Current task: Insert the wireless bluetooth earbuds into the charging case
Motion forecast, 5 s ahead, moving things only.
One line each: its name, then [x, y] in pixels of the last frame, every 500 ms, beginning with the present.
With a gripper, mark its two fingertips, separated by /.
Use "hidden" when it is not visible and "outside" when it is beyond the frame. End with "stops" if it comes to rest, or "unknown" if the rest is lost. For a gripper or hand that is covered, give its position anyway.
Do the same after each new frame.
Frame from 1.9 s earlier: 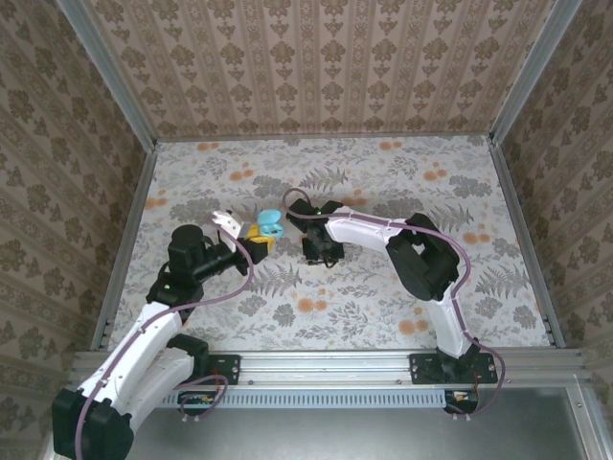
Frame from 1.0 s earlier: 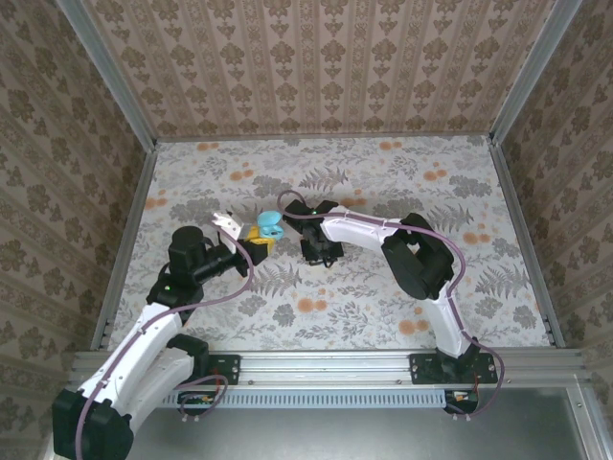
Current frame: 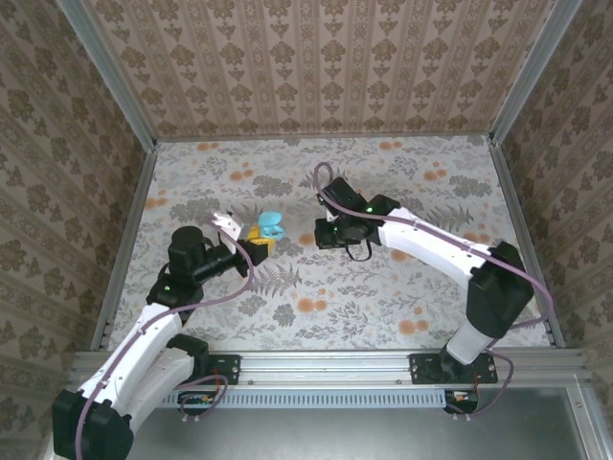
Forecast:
blue charging case: [271, 226] [280, 228] [284, 231] [284, 229] [285, 230] [285, 230] [287, 231] [290, 236] [291, 239] [290, 238] [279, 231]
blue earbud: hidden [286, 231] [286, 232] [285, 232] [284, 234] [285, 235] [285, 236] [285, 241] [286, 243] [286, 242] [274, 236]
robot's left gripper: [265, 233]/[271, 239] [274, 233]/[279, 241] [280, 236]/[283, 245] [280, 236]/[284, 245] [280, 236]/[284, 244] [281, 236]/[284, 244] [281, 235]/[284, 244] [284, 241]/[288, 251] [286, 242]/[289, 252] [286, 241]/[289, 251] [275, 235]/[280, 243]
robot's right gripper: [320, 240]/[323, 239] [294, 227]/[295, 227] [288, 226]/[290, 225] [288, 228]/[290, 228] [287, 231]/[291, 229] [287, 232]/[296, 228] [293, 227]/[303, 223] [298, 230]/[303, 228] [300, 232]/[307, 228] [302, 236]/[309, 232] [314, 219]/[322, 217]

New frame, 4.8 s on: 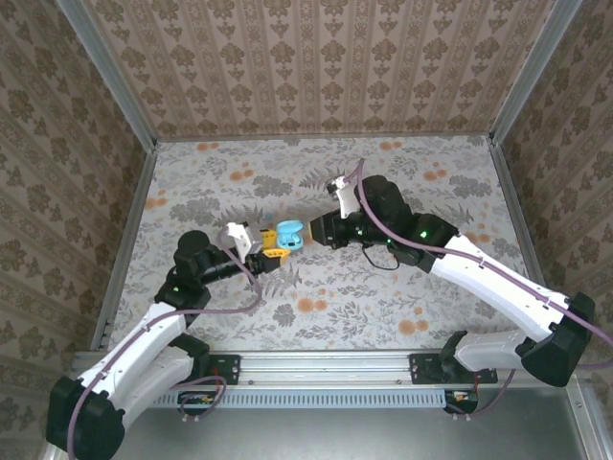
blue charging case: [289, 236] [263, 224] [249, 221] [248, 221] [248, 221] [248, 221] [250, 220] [252, 220] stops
blue earbud: [284, 241] [259, 230] [246, 228] [245, 228] [245, 228] [245, 228] [247, 227] [249, 227] stops
blue earbud: [261, 218] hidden [261, 218] hidden hidden hidden hidden hidden [329, 279] hidden hidden
robot's left gripper: [283, 239]/[287, 248] [257, 229]/[263, 235] [243, 230]/[251, 235] [243, 230]/[251, 235] [244, 230]/[251, 235] [243, 230]/[251, 235] [244, 229]/[251, 235] [248, 229]/[255, 235] stops
robot's right gripper: [310, 226]/[316, 223] [303, 207]/[312, 207] [266, 203]/[275, 202] [262, 211]/[273, 209] [265, 215]/[272, 213] [270, 225]/[274, 223] [307, 264]/[310, 262] [323, 282]/[329, 276] [323, 260]/[333, 256] [315, 289]/[320, 288] [325, 286]/[329, 285]

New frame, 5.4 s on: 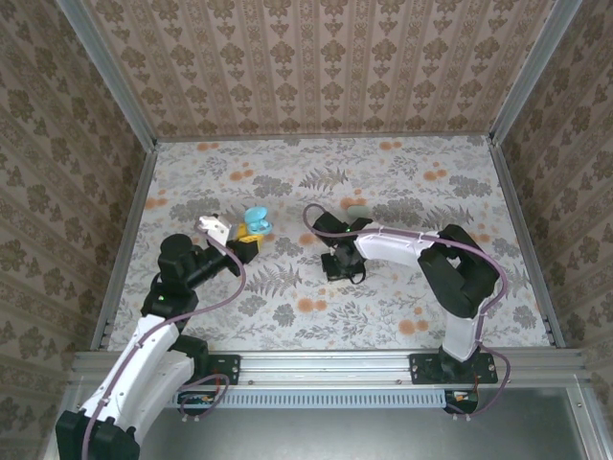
blue charging case: [257, 220] [257, 221] [257, 222] [256, 224] [256, 225] [261, 222] [280, 226] [292, 230] stops
blue earbud: [254, 227] [254, 228] [254, 229] [253, 230] [252, 230] [258, 229] [276, 232] hidden hidden hidden hidden
blue earbud: hidden [329, 273] hidden hidden hidden hidden [306, 241] hidden hidden hidden hidden
robot's left gripper: [253, 229]/[260, 234] [253, 230]/[259, 235] [253, 231]/[260, 236] [253, 231]/[259, 237] [252, 233]/[259, 238] [254, 232]/[260, 238] [278, 231]/[283, 239] [287, 234]/[291, 243] stops
robot's right gripper: [335, 276]/[339, 275] [337, 261]/[341, 260] [322, 274]/[330, 267] [324, 276]/[332, 267] [326, 277]/[333, 270] [334, 267]/[337, 264] [329, 237]/[332, 236] [293, 238]/[297, 237] [282, 235]/[285, 233] [281, 234]/[286, 232] [282, 233]/[291, 230]

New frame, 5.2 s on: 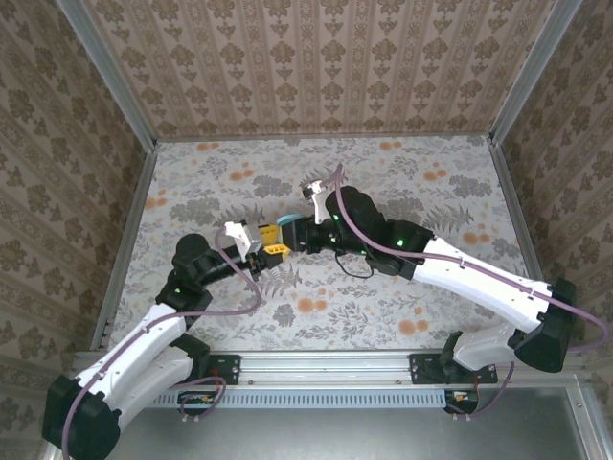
blue charging case: [290, 229] [292, 232] [295, 236] [297, 234] [299, 228] [299, 225] [299, 222] [300, 242] [298, 253] stops
robot's left gripper: [285, 234]/[289, 243] [286, 235]/[290, 244] [289, 237]/[292, 247] [294, 237]/[297, 247] [294, 231]/[298, 241] [294, 221]/[298, 230] [288, 216]/[302, 242] [256, 214]/[283, 241] [244, 224]/[274, 245] [240, 224]/[270, 243] [208, 222]/[242, 229]
robot's right gripper: [282, 230]/[293, 226] [293, 219]/[305, 214] [295, 210]/[306, 208] [300, 226]/[311, 223] [304, 227]/[318, 228] [295, 218]/[301, 221] [294, 218]/[298, 221] [298, 236]/[304, 239] [293, 245]/[299, 248] [301, 243]/[315, 247] [329, 219]/[361, 218]

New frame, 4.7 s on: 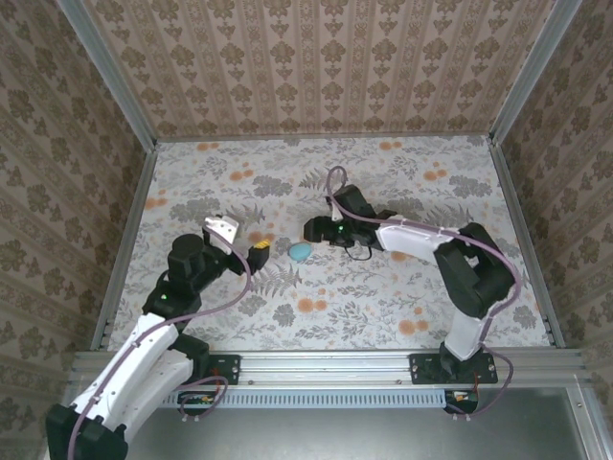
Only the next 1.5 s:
robot's left gripper: [235, 223]/[266, 240] [190, 228]/[226, 229] [183, 231]/[217, 230] [185, 220]/[217, 219]
robot's right gripper: [307, 234]/[326, 237] [368, 212]/[403, 212] [427, 216]/[462, 223] [422, 213]/[455, 218]

